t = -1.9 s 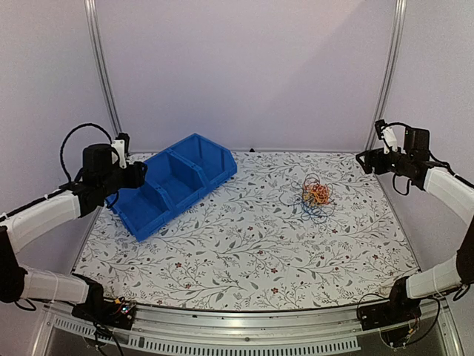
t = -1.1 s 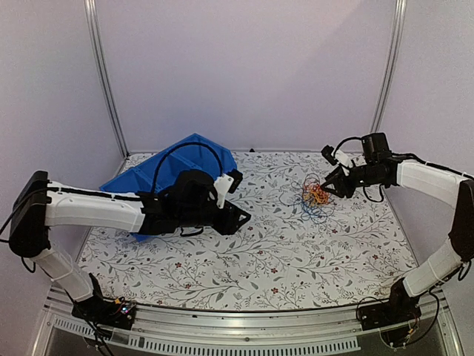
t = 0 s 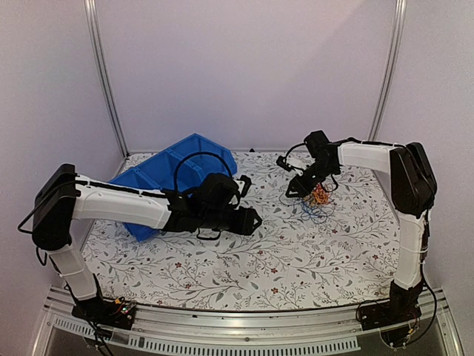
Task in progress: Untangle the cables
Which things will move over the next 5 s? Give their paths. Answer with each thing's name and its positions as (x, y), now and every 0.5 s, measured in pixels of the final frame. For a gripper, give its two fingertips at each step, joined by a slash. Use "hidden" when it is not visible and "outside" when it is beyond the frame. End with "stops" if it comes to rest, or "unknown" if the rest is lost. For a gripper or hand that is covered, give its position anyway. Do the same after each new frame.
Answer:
blue cable: (302, 202) (302, 202) (302, 202) (302, 202) (300, 203) (295, 204) (290, 205) (290, 205) (289, 204) (286, 201) (273, 181)
light blue cable: (314, 211) (314, 211) (314, 211) (314, 211) (314, 213) (311, 219) (309, 222) stops
dark blue cable: (317, 203) (317, 203) (317, 203) (317, 203) (314, 206) (308, 212) (304, 214) stops
red cable: (316, 192) (316, 192) (316, 192) (316, 192) (311, 193) (300, 197) (295, 200) stops
yellow cable: (317, 195) (317, 195) (317, 195) (317, 195) (313, 198) (305, 205) (299, 210) stops
robot's left gripper: (245, 219)/(261, 222) (245, 219)/(261, 222) (245, 221)/(261, 224) (245, 222)/(262, 224) (245, 219)/(260, 220) (257, 195)/(272, 201) (269, 175)/(280, 183) (283, 167)/(283, 167) (273, 175)/(274, 175) (267, 172)/(268, 172) (246, 131)/(247, 131)
robot's right gripper: (287, 196)/(292, 191) (278, 203)/(285, 198) (274, 199)/(284, 194) (270, 196)/(273, 194) (271, 196)/(272, 196) (270, 165)/(270, 165) (272, 160)/(272, 160) (273, 157)/(274, 156) (297, 186)/(302, 173) (288, 212)/(295, 194) (291, 208)/(295, 201)

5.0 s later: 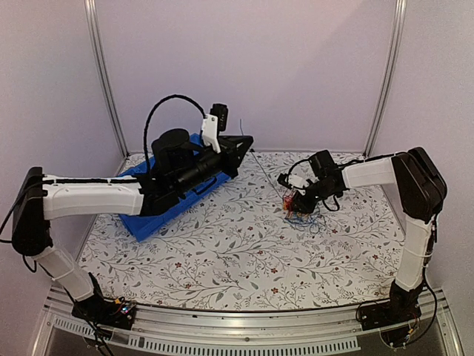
blue cable: (276, 186) (211, 111) (132, 108) (158, 137) (152, 147) (135, 141) (127, 136) (118, 132) (123, 155) (127, 188) (129, 200)
light blue cable: (306, 221) (315, 217) (319, 215) stops
dark blue cable: (303, 216) (311, 211) (315, 208) stops
red cable: (293, 202) (299, 196) (304, 196) stops
yellow cable: (298, 209) (307, 203) (312, 202) stops
robot's left gripper: (250, 138)/(250, 138) (173, 30)/(173, 30) (150, 37)/(150, 37) (155, 81)/(155, 81) (152, 111)/(152, 111) (114, 99)/(114, 99) (105, 85)/(106, 85) (97, 72)/(98, 72) (102, 102)/(102, 102) (109, 150)/(109, 150) (128, 183)/(128, 183)
robot's right gripper: (290, 208)/(294, 201) (299, 205)/(306, 197) (305, 205)/(313, 195) (307, 179)/(319, 166) (313, 202)/(324, 188) (310, 205)/(320, 191) (309, 206)/(319, 192) (309, 208)/(319, 194) (308, 210)/(318, 197) (308, 212)/(318, 199) (308, 214)/(318, 200)

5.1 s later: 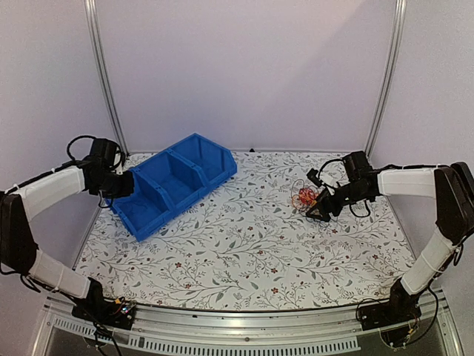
light blue cable: (319, 215) (319, 215) (319, 215) (319, 215) (319, 215) (319, 215) (319, 215) (331, 197) (337, 180) (343, 148) (370, 121)
dark blue cable: (315, 207) (315, 207) (315, 207) (315, 207) (315, 207) (315, 207) (315, 207) (326, 204) (327, 216) (321, 221) (315, 224)
red cable: (306, 196) (306, 196) (306, 196) (306, 196) (306, 196) (306, 196) (306, 196) (322, 196) (322, 215) (315, 221) (315, 218)
yellow cable: (314, 202) (314, 202) (314, 202) (314, 202) (314, 202) (314, 202) (314, 201) (324, 203) (326, 222) (318, 221) (315, 217)
robot's left gripper: (131, 190)/(131, 190) (135, 204)/(141, 202) (114, 166)/(128, 163) (140, 151)/(152, 150) (214, 194)/(224, 199) (230, 197)/(240, 203) (236, 196)/(246, 201) (284, 176)/(298, 184) (330, 174)/(343, 181) (331, 191)/(335, 193) (317, 204)/(321, 205)
robot's right gripper: (308, 214)/(317, 200) (308, 215)/(318, 201) (307, 216)/(317, 202) (327, 173)/(338, 165) (330, 184)/(336, 180) (329, 202)/(338, 195) (330, 199)/(330, 199) (345, 151)/(346, 151) (340, 156)/(340, 156) (359, 90)/(359, 90) (380, 41)/(380, 41)

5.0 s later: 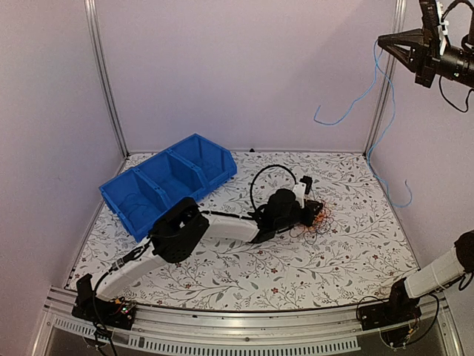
light blue cable: (373, 119) (339, 136) (333, 174) (326, 197) (324, 208) (320, 209) (307, 237) (287, 243) (284, 244) (268, 222) (240, 179)
dark blue cable: (315, 225) (301, 220) (287, 221) (278, 219) stops
red cable: (315, 217) (302, 216) (298, 212) stops
yellow cable: (315, 217) (298, 216) (292, 215) (287, 214) stops
robot's left gripper: (317, 204)/(320, 205) (303, 194)/(314, 197) (287, 189)/(299, 194) (283, 188)/(294, 196) (308, 179)/(322, 194) (316, 201)/(323, 209) (291, 227)/(292, 227) (267, 242)/(267, 242) (267, 238)/(267, 238) (249, 212)/(250, 212) (173, 166)/(173, 166)
robot's right gripper: (379, 41)/(379, 41) (358, 83)/(358, 83) (347, 117)/(347, 117) (341, 146)/(341, 146) (335, 151)/(335, 150) (334, 151)/(334, 151) (329, 186)/(333, 175) (323, 257)/(324, 242) (316, 278)/(314, 259) (322, 253)/(322, 252) (348, 212)/(348, 212)

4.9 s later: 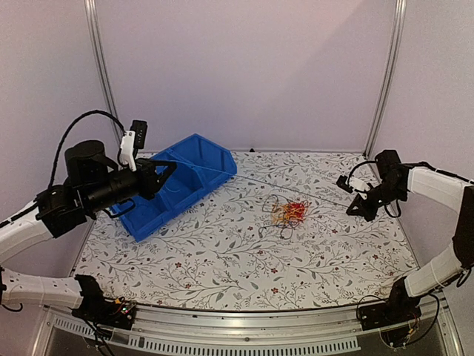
light blue cable: (241, 179) (233, 177) (182, 136) (145, 158) (132, 175) (137, 188) (140, 198) (142, 206) (145, 215) stops
robot's left gripper: (175, 165)/(175, 165) (176, 169)/(176, 169) (128, 99)/(128, 99) (94, 76)/(95, 76) (91, 76)/(91, 76) (99, 120)/(100, 120) (115, 172)/(115, 172) (125, 192)/(131, 190) (131, 178)/(141, 176) (174, 206)/(188, 212) (177, 225)/(182, 239)
robot's right gripper: (349, 212)/(349, 212) (328, 201)/(328, 201) (258, 183)/(258, 182) (187, 184)/(188, 181) (215, 235)/(216, 219) (294, 209)/(299, 192) (311, 206)/(318, 190) stops

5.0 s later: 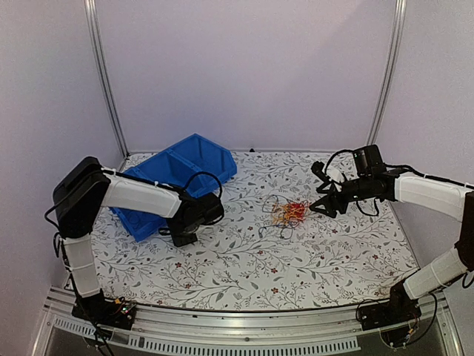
light blue cable: (146, 215) (146, 215) (144, 214) (137, 212) stops
robot's left gripper: (175, 225)/(180, 238) (175, 225)/(175, 226) (175, 201)/(176, 201) (137, 184)/(137, 184) (132, 198)/(132, 198) (134, 202)/(138, 202) (113, 163)/(141, 165) (138, 149)/(165, 154) (198, 163)/(211, 169) (248, 219)/(257, 225) (264, 223)/(270, 227)
robot's right gripper: (310, 208)/(317, 191) (310, 211)/(317, 195) (310, 212)/(317, 197) (310, 214)/(316, 198) (309, 214)/(316, 198) (308, 212)/(314, 197) (310, 207)/(317, 191) (320, 197)/(328, 182) (318, 192)/(331, 175) (312, 201)/(323, 185) (311, 203)/(321, 187)

